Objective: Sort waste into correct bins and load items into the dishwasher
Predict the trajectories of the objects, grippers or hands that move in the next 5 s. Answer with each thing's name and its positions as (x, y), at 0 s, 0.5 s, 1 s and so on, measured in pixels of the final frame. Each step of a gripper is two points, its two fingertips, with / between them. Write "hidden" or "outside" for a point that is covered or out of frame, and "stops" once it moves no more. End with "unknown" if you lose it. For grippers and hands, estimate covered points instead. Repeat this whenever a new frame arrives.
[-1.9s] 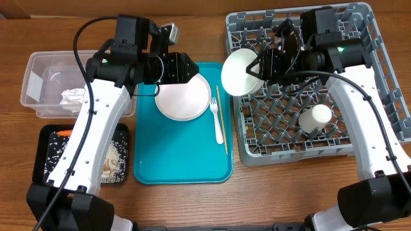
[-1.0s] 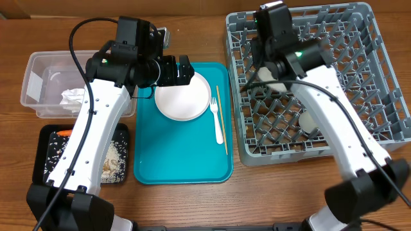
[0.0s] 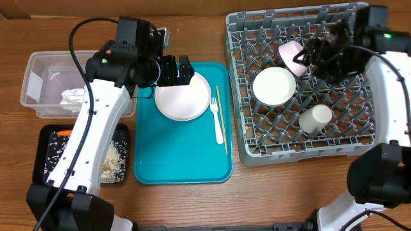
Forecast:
white bowl: (274, 87) (274, 87) (274, 87) (274, 87) (274, 87) (274, 85) (285, 76) (295, 64) (290, 42) (279, 36) (265, 42)
robot's right gripper: (293, 62)/(312, 73) (288, 73)/(308, 87) (285, 79)/(303, 88) (280, 90)/(297, 102) (270, 94)/(282, 106) (274, 93)/(278, 98) (282, 91)/(287, 95) (299, 73)/(307, 76) (301, 48)/(309, 49) (296, 44)/(303, 45) (275, 46)/(282, 46)

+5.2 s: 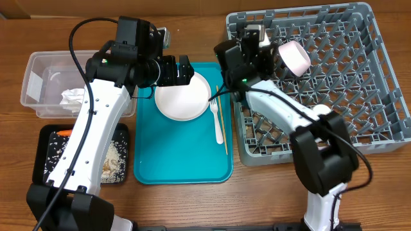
white bowl: (259, 44) (258, 48) (258, 47) (265, 38) (269, 33) (268, 33) stops
robot's right gripper: (269, 49)/(275, 49) (267, 52)/(278, 52) (263, 50)/(284, 50) (265, 39)/(289, 40) (257, 47)/(281, 48) (266, 40)/(268, 40) (268, 38)/(275, 40) (276, 24)/(293, 30) (279, 26)/(295, 32) (278, 33)/(288, 37) (282, 36)/(283, 37)

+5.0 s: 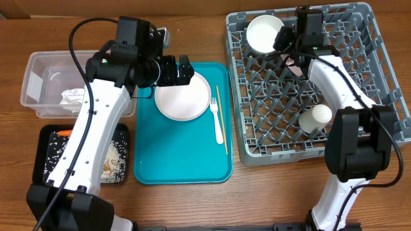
white bowl: (265, 35) (269, 28) (274, 22) (278, 30) (269, 41) (265, 44) (254, 50) (250, 61) stops
robot's right gripper: (282, 36)/(284, 37) (290, 34)/(290, 34) (285, 23)/(285, 23) (287, 32)/(287, 32) (276, 36)/(276, 36) (263, 43)/(263, 42) (253, 51)/(256, 48) (245, 58)/(253, 47) (245, 57)/(256, 43) (239, 61)/(253, 46) (238, 68)/(256, 55)

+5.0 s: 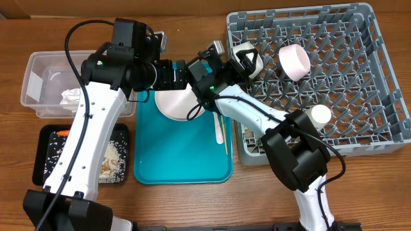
robot's left gripper: (159, 79)/(190, 76) (159, 78)/(190, 75) (157, 74)/(187, 69) (113, 61)/(142, 45) (79, 68)/(102, 46) stops
robot's right gripper: (238, 68)/(256, 55) (237, 72)/(259, 62) (237, 72)/(259, 62) (209, 87)/(230, 75) (196, 97)/(221, 83) (176, 108)/(203, 100) (189, 95)/(207, 92) (190, 86)/(208, 83) (193, 90)/(209, 86) (195, 93)/(210, 89) (193, 83)/(210, 79)

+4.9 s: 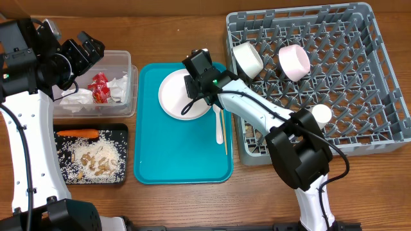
pink plate: (186, 94) (186, 94) (186, 94) (183, 95) (181, 96) (179, 96) (173, 91) (179, 79) (236, 45) (303, 40) (317, 43)
robot's right gripper: (192, 84)/(209, 80) (199, 84)/(215, 80) (198, 87)/(213, 83) (201, 88)/(209, 86) (202, 91)/(211, 89) (205, 89)/(207, 89) (201, 87)/(201, 86) (201, 71)/(201, 71) (285, 37)/(285, 36) (347, 33)/(347, 33) (353, 42)/(353, 42)

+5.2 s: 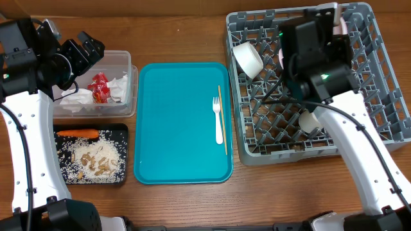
pink plate: (323, 44) (311, 55) (301, 64) (297, 62) (296, 71) hidden hidden (293, 94) stops
robot's right gripper: (340, 45)/(340, 45) (326, 60)/(326, 60) (317, 67)/(317, 67) (312, 54)/(312, 54) (308, 63)/(308, 63) (300, 61)/(320, 54) (291, 56)/(322, 52) (221, 84)/(253, 75) (194, 117)/(206, 112) (198, 126)/(207, 123) (205, 117)/(216, 115)

